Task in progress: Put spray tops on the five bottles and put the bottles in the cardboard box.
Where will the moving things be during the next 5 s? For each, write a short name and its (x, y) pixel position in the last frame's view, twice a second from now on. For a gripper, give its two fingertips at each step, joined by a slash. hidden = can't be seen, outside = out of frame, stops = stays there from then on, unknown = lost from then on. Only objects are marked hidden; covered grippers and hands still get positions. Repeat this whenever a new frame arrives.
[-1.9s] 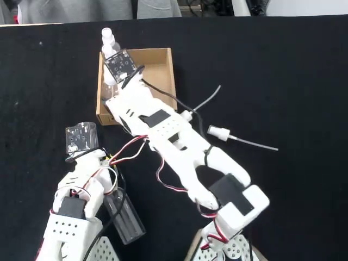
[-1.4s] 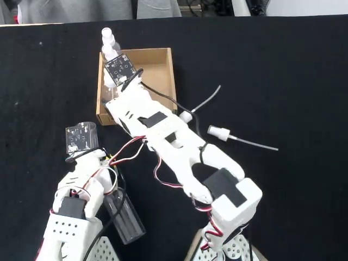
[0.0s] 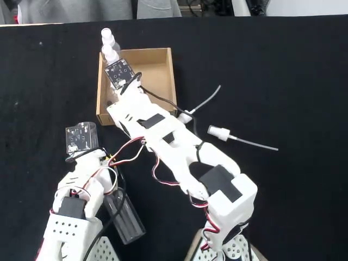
left gripper: (107, 153)/(95, 152) (107, 153)/(95, 152) (107, 153)/(95, 152) (107, 153)/(95, 152) (107, 153)/(95, 152) (107, 153)/(95, 152) (107, 153)/(95, 152) (107, 153)/(95, 152) (104, 152)/(92, 152) (90, 150)/(78, 152) (68, 150)/(59, 154)
right gripper: (107, 103)/(127, 98) (110, 107)/(133, 98) (111, 108)/(137, 97) (116, 113)/(140, 100) (127, 110)/(150, 99) (134, 116)/(157, 104) (142, 121)/(164, 110) (148, 131)/(170, 119) (154, 144)/(174, 131) (160, 149)/(181, 137) (165, 154)/(187, 142)

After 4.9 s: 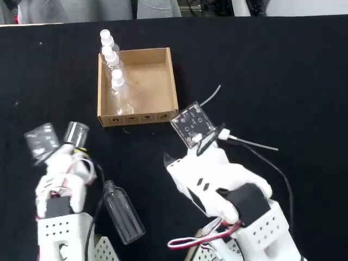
clear plastic bottle: (123, 213) (123, 213) (123, 213) (123, 213) (125, 213) (129, 216) (133, 215) (137, 213) (138, 212) (138, 212) (141, 209)
left gripper: (78, 148)/(67, 152) (41, 155)/(33, 163) (28, 159)/(21, 168) (22, 163)/(15, 171) stops
right gripper: (165, 153)/(186, 141) (151, 171)/(171, 157) (128, 188)/(148, 172) (109, 202)/(130, 188) (110, 215)/(134, 202) (115, 218)/(140, 207) (118, 218)/(144, 208) (124, 211)/(149, 205) (126, 209)/(149, 204) (127, 209)/(148, 204) (130, 208)/(150, 200)

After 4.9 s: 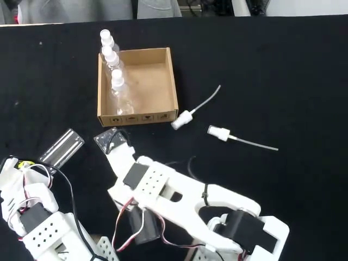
clear plastic bottle: (139, 212) (150, 198) (149, 192) (148, 192) (148, 192) (152, 186) (158, 178) (191, 153) (224, 127) (237, 110) (238, 101)
right gripper: (127, 209)/(148, 203) (140, 202)/(156, 188) (140, 197)/(154, 182) (139, 197)/(153, 182) (138, 196)/(152, 181) (143, 190)/(156, 175) (150, 184)/(162, 168) (182, 155)/(198, 146) (214, 126)/(234, 125) (227, 109)/(248, 111) (227, 98)/(248, 103)

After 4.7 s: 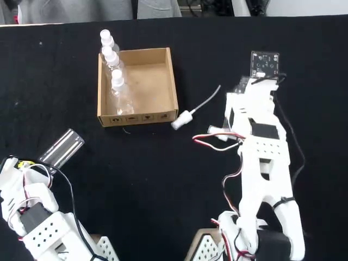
clear plastic bottle: (237, 107) (238, 97) (232, 119) (205, 135) (179, 152) (197, 141) (216, 130) (225, 125) (226, 123) (227, 123) (229, 123)
white spray top with tube: (233, 137) (233, 138) (224, 156) (198, 171) (171, 187) (173, 187) stops
left gripper: (22, 163)/(15, 171) (22, 163)/(15, 171) (22, 163)/(15, 171) (22, 163)/(15, 171) (22, 163)/(15, 171) (29, 157)/(22, 164) (36, 151)/(30, 158) (70, 143)/(62, 146) (120, 142)/(105, 139) (154, 154)/(135, 149) (168, 163)/(151, 160)
right gripper: (227, 104)/(247, 108) (228, 94)/(248, 99) (221, 114)/(241, 119) (195, 133)/(215, 133) (169, 152)/(189, 147) (187, 137)/(208, 138) (206, 123)/(227, 128) (215, 116)/(236, 123) (217, 115)/(237, 122) (218, 115)/(238, 122) (220, 114)/(240, 122)

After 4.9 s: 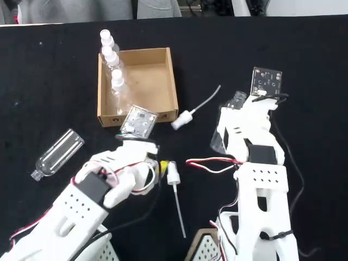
clear plastic bottle: (229, 123) (229, 123) (229, 122) (229, 122) (229, 122) (229, 122) (229, 122) (229, 122) (229, 122) (228, 122) (217, 123)
white spray top with tube: (175, 187) (172, 187) (170, 187) (166, 187) (161, 185) (163, 182) (161, 182) (154, 187) (151, 189) (144, 182) (132, 166)
left gripper: (167, 162)/(150, 159) (171, 168)/(154, 165) (175, 174)/(159, 171) (177, 177)/(160, 174) (176, 177)/(158, 173) (174, 176)/(159, 172) (170, 176)/(159, 172) (163, 180)/(152, 177) (159, 181)/(148, 178) (151, 174)/(140, 171) (138, 156)/(126, 156)
right gripper: (220, 114)/(240, 122) (220, 114)/(240, 122) (220, 114)/(240, 121) (220, 114)/(240, 121) (220, 114)/(240, 121) (220, 114)/(240, 121) (220, 114)/(240, 121) (220, 114)/(240, 121) (220, 114)/(240, 121) (219, 114)/(239, 121) (206, 115)/(228, 120)

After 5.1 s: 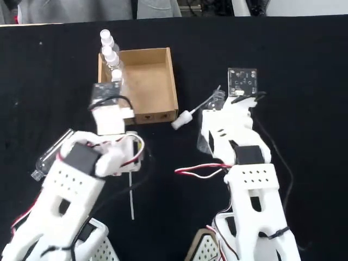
clear plastic bottle: (213, 123) (201, 129) (188, 137) (179, 144) (173, 153) (167, 164) (165, 165) (163, 167) (160, 169) stops
white spray top with tube: (129, 162) (114, 145) (98, 133) (83, 127) (72, 126) (68, 125) (72, 125) (83, 125) (88, 125) (97, 129) (111, 135)
left gripper: (135, 152)/(123, 153) (116, 134)/(107, 141) (97, 122)/(91, 131) (80, 115)/(75, 126) (68, 115)/(65, 125) (64, 114)/(61, 125) (68, 114)/(65, 125) (79, 114)/(76, 124) (85, 114)/(81, 124) (96, 118)/(90, 127) (111, 125)/(103, 133)
right gripper: (202, 116)/(224, 120) (189, 125)/(212, 126) (174, 134)/(198, 132) (164, 143)/(187, 136) (159, 156)/(180, 143) (155, 169)/(170, 152) (154, 170)/(168, 153) (152, 172)/(166, 154) (150, 175)/(163, 156) stops

